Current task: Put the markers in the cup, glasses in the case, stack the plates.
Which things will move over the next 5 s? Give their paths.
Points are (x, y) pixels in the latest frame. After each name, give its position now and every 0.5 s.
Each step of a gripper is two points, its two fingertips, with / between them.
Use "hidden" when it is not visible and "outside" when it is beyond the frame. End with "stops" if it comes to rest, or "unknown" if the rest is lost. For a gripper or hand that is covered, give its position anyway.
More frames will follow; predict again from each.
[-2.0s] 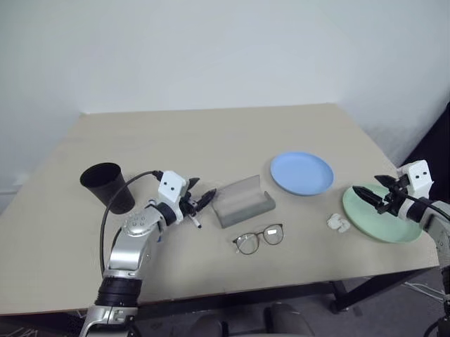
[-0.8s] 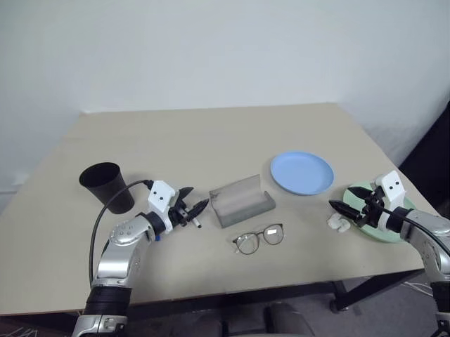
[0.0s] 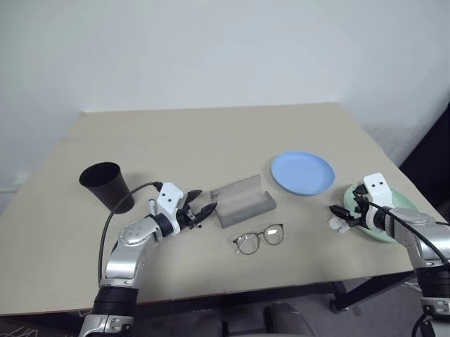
green plate: (383, 213) (382, 198) (361, 149) (324, 152) (307, 165) (302, 171) stops
crumpled white paper: (338, 223) (338, 223) (338, 223) (338, 223) (338, 223) (338, 223) (338, 223) (340, 220) (326, 185) (311, 181) (308, 187)
left gripper: (202, 190)/(218, 202) (202, 190)/(218, 201) (203, 188)/(219, 200) (205, 185)/(220, 197) (205, 185)/(221, 197) (207, 184)/(222, 196) (210, 184)/(225, 196) (210, 184)/(225, 196) (210, 185)/(224, 197) (210, 185)/(224, 197) (222, 190)/(234, 205)
right gripper: (329, 206)/(349, 194) (349, 199)/(354, 192) (337, 161)/(343, 156) (302, 169)/(305, 164) (287, 176)/(292, 169) (297, 191)/(304, 179) (328, 225)/(335, 213) (328, 224)/(335, 213) (317, 187)/(321, 183) (301, 176)/(310, 166) (299, 170)/(309, 159)

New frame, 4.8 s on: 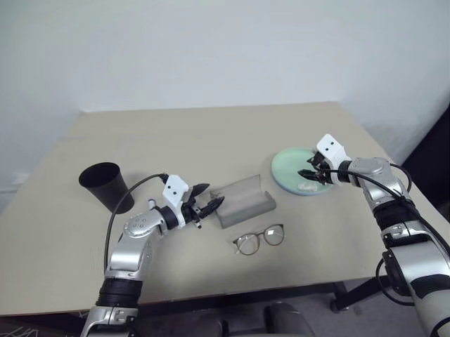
eyeglasses: (259, 239) (259, 239) (259, 239) (259, 239) (259, 239) (259, 237) (264, 234) (254, 191) (248, 187) (249, 199) (249, 202)
left gripper: (210, 184)/(225, 197) (240, 198)/(247, 217) (253, 212)/(253, 234) (257, 220)/(255, 242) (259, 223)/(258, 244) (262, 229)/(261, 240) (268, 230)/(268, 234) (257, 187)/(257, 191) (251, 182)/(251, 186) (252, 197)/(252, 202) (250, 198)/(250, 202)
right gripper: (297, 172)/(307, 161) (302, 167)/(312, 155) (304, 171)/(315, 160) (301, 183)/(313, 171) (292, 205)/(300, 190) (289, 218)/(294, 202) (290, 219)/(296, 203) (293, 219)/(299, 202) stops

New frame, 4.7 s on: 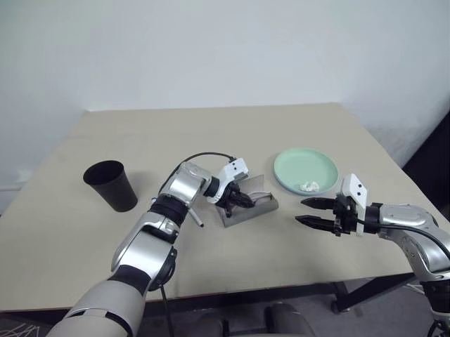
gray glasses case: (243, 201) (244, 201) (245, 201) (247, 201) (247, 205) (248, 209) stops
left gripper: (254, 202)/(254, 206) (248, 195)/(247, 199) (242, 188)/(241, 192) (240, 183)/(238, 187) (239, 168)/(238, 172) (239, 154)/(238, 157) (217, 177)/(217, 180) (177, 183)/(205, 182) (174, 198)/(201, 197) (172, 205)/(198, 202) (184, 204)/(189, 203)

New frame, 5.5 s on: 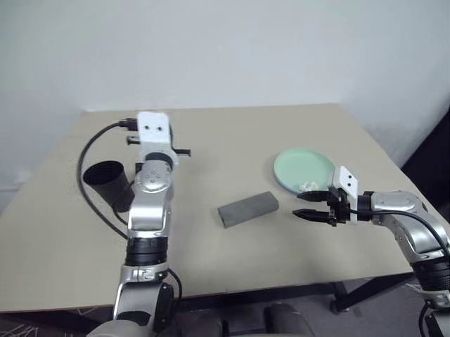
black-capped marker: hidden (94, 119) (105, 150) (116, 181) (118, 187) (118, 187) hidden hidden hidden hidden hidden
blue-capped marker: hidden (156, 218) hidden hidden hidden hidden hidden hidden (86, 119) hidden hidden
left gripper: (153, 126)/(160, 126) (87, 111)/(96, 110) (111, 121)/(131, 120) (135, 131)/(165, 129) (142, 169)/(172, 166) (140, 211)/(165, 206) (125, 186)/(144, 183) (103, 153)/(118, 150) (80, 119)/(91, 117) (83, 120)/(103, 120) (82, 119)/(111, 118)

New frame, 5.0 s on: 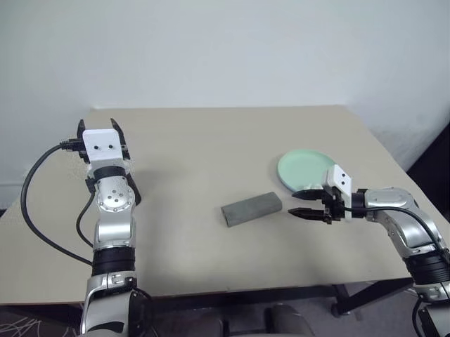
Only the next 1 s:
left gripper: (82, 119)/(111, 118) (167, 142)/(189, 149) (195, 188)/(208, 199)
right gripper: (288, 211)/(291, 195) (295, 199)/(301, 184) (314, 192)/(322, 178)

